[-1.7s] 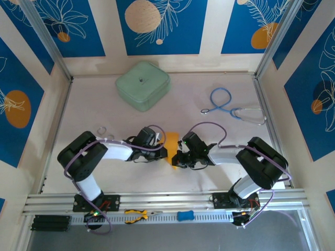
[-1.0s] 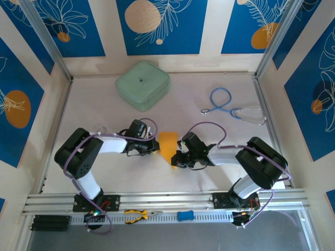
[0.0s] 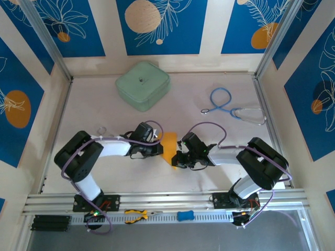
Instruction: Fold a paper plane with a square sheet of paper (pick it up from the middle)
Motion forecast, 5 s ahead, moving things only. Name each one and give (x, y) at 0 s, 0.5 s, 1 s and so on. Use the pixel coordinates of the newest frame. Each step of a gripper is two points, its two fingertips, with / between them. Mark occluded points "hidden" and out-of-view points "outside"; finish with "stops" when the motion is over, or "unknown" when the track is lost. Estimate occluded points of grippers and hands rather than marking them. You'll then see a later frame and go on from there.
orange folded paper: (167, 147) (167, 145) (167, 144) (167, 144) (167, 143) (166, 143) (166, 143) (166, 143) (166, 142) (166, 141) (166, 139)
robot's left gripper: (162, 152)/(163, 152) (157, 147)/(158, 147) (159, 143)/(159, 143) (165, 149)/(165, 149) (164, 148)/(165, 148) (164, 147)/(164, 147) (154, 141)/(161, 138) (154, 144)/(160, 141) (157, 144)/(161, 141) (161, 139)/(164, 137) (163, 135)/(163, 135)
robot's right gripper: (172, 164)/(173, 164) (173, 164)/(173, 164) (175, 159)/(175, 159) (172, 157)/(173, 157) (168, 157)/(169, 157) (176, 156)/(179, 156) (173, 148)/(179, 150) (172, 145)/(178, 146) (172, 145)/(178, 147) (173, 147)/(180, 146) (170, 157)/(176, 151)

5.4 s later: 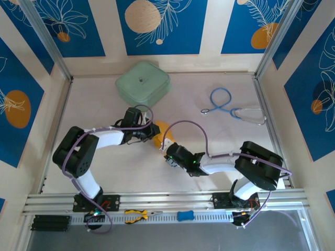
robot's left gripper: (160, 133)/(161, 132) (160, 133)/(161, 132) (160, 133)/(160, 133) (160, 134)/(160, 133) (160, 134)/(160, 134) (160, 134)/(160, 134) (160, 134)/(160, 134) (157, 136)/(161, 132) (152, 136)/(159, 132) stops

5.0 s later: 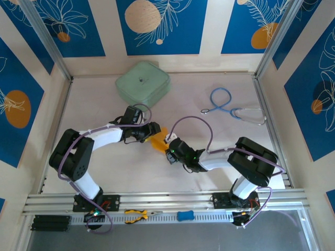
robot's left gripper: (152, 137)/(160, 132) (150, 135)/(160, 129) (154, 135)/(159, 132) (157, 133)/(157, 133) (157, 133)/(157, 133) (157, 133)/(157, 133) (157, 133)/(157, 133) (150, 133)/(157, 129) (149, 133)/(156, 129) (152, 133)/(153, 133) (156, 135)/(156, 135)

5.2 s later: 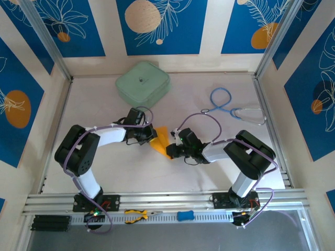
robot's left gripper: (157, 137)/(157, 137) (156, 142)/(156, 142) (155, 143)/(155, 143) (155, 143)/(155, 143) (154, 143)/(154, 143) (157, 139)/(157, 139) (163, 140)/(163, 140) stops

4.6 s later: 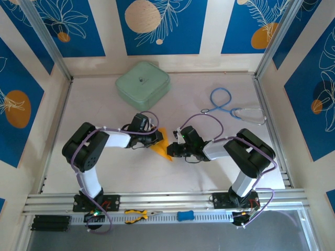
robot's right gripper: (167, 151)/(167, 151) (167, 151)/(167, 151) (167, 153)/(168, 153) (169, 156)/(169, 156) (169, 158)/(170, 158) (170, 160)/(171, 160) (170, 160)/(171, 160) (170, 160)/(171, 161) (172, 162)/(173, 162) (165, 149)/(165, 149) (163, 150)/(163, 150)

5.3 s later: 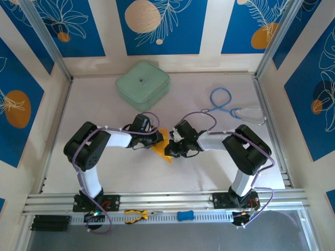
robot's left gripper: (163, 140)/(163, 140) (163, 140)/(163, 140) (163, 141)/(163, 140) (162, 141)/(162, 140) (162, 141)/(162, 141) (162, 141)/(162, 141) (160, 142)/(160, 142) (162, 145)/(163, 145) (162, 146)/(162, 146) (157, 139)/(157, 139) (151, 135)/(152, 135)
robot's right gripper: (165, 155)/(166, 155) (166, 157)/(167, 157) (169, 162)/(169, 162) (173, 164)/(174, 164) (163, 150)/(164, 150) (163, 150)/(164, 151) (163, 153)/(164, 153) stops

